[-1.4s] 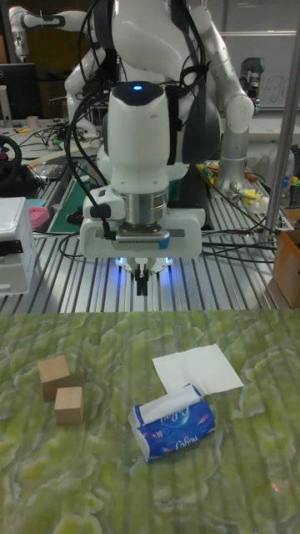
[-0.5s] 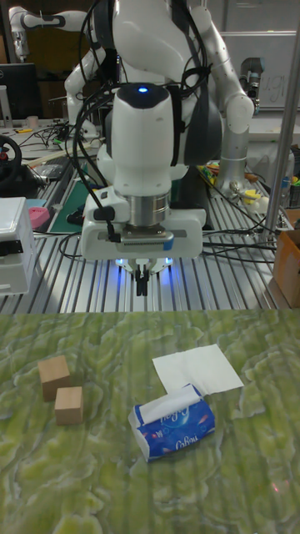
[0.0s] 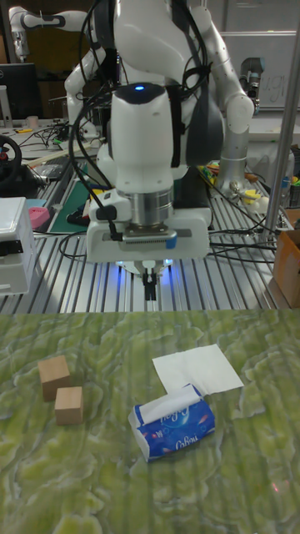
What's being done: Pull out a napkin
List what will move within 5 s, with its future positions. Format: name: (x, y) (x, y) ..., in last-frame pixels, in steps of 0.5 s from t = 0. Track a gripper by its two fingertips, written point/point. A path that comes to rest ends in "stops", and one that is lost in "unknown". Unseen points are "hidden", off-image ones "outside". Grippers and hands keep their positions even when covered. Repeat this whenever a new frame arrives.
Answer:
robot gripper: (148, 300)/(153, 300) (151, 307)/(157, 307) (155, 313)/(161, 314) (157, 317)/(164, 318) (157, 317)/(163, 317) (157, 316)/(163, 317) (155, 318)/(167, 319) (152, 321)/(174, 323) (148, 324)/(180, 327) (145, 327)/(187, 332) (142, 330)/(194, 336)

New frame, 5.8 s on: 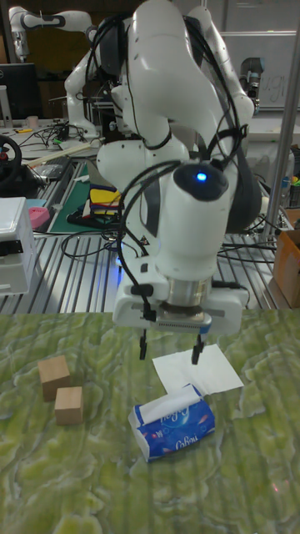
robot gripper: (142, 359)/(194, 364) (145, 380)/(196, 384) (144, 390)/(195, 393) (143, 395)/(193, 397) (143, 397)/(193, 399) (144, 397)/(193, 399) (147, 398)/(191, 400) (159, 398)/(179, 399) (166, 399)/(173, 399) stops

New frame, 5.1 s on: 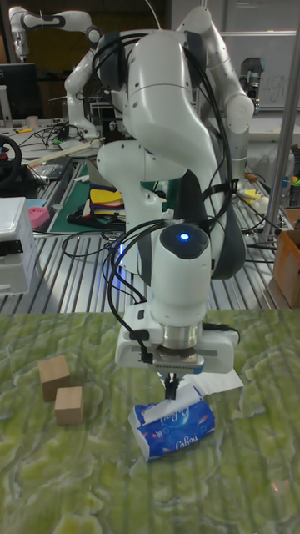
robot gripper: (168, 398)/(173, 399) (166, 398)/(174, 399) (164, 398)/(176, 400) (155, 398)/(184, 401) (145, 397)/(195, 402) (145, 399)/(195, 403) (145, 400)/(195, 404) stops

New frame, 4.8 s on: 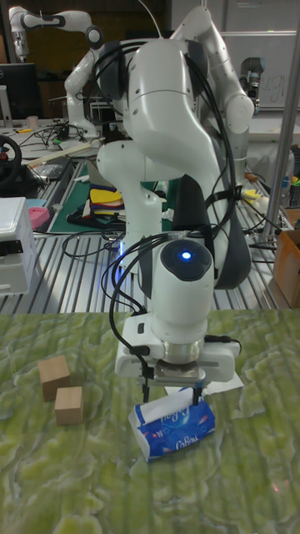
robot gripper: (146, 402)/(195, 405) (145, 401)/(194, 405) (145, 400)/(194, 404) (144, 399)/(193, 404) (144, 398)/(193, 403) (143, 397)/(192, 403) (143, 396)/(192, 402) (142, 395)/(191, 402) (133, 396)/(182, 407) (127, 397)/(173, 411) (128, 399)/(173, 413)

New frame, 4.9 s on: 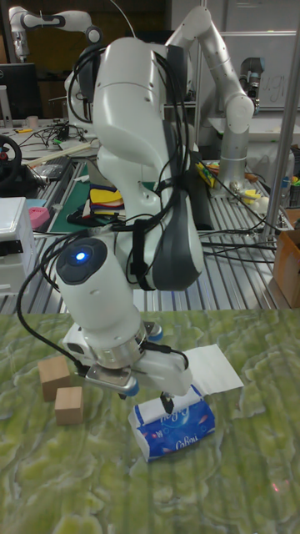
white paper napkin: (170, 405) (170, 405) (170, 405) (170, 405) (170, 405) (170, 405) (171, 406) (173, 407) (173, 405) (173, 398) (173, 389)
robot gripper: (124, 399)/(169, 413) (145, 398)/(189, 413) (148, 399)/(192, 415) (148, 402)/(193, 418) (149, 403)/(193, 419) (152, 404)/(189, 417) (159, 406)/(183, 414) (169, 409)/(174, 410) (169, 403)/(173, 405) (169, 390)/(173, 392) (169, 373)/(173, 374)

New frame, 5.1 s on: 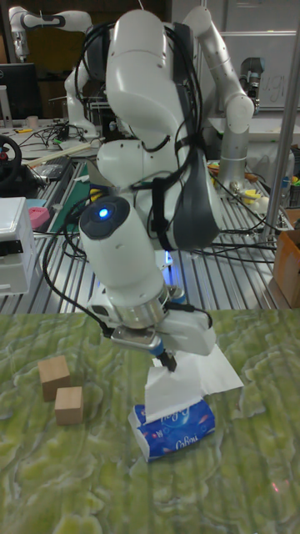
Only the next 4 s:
white paper napkin: (173, 387) (176, 364) (182, 344) (199, 340) (208, 342) (211, 353) (215, 363) (218, 374) (222, 385)
robot gripper: (169, 369)/(173, 371) (175, 340)/(180, 341) (184, 315)/(189, 317) (204, 309)/(208, 311) (211, 307)/(219, 310) (208, 307)/(227, 313) (206, 308)/(234, 316) (204, 308)/(242, 320) (201, 308)/(249, 323)

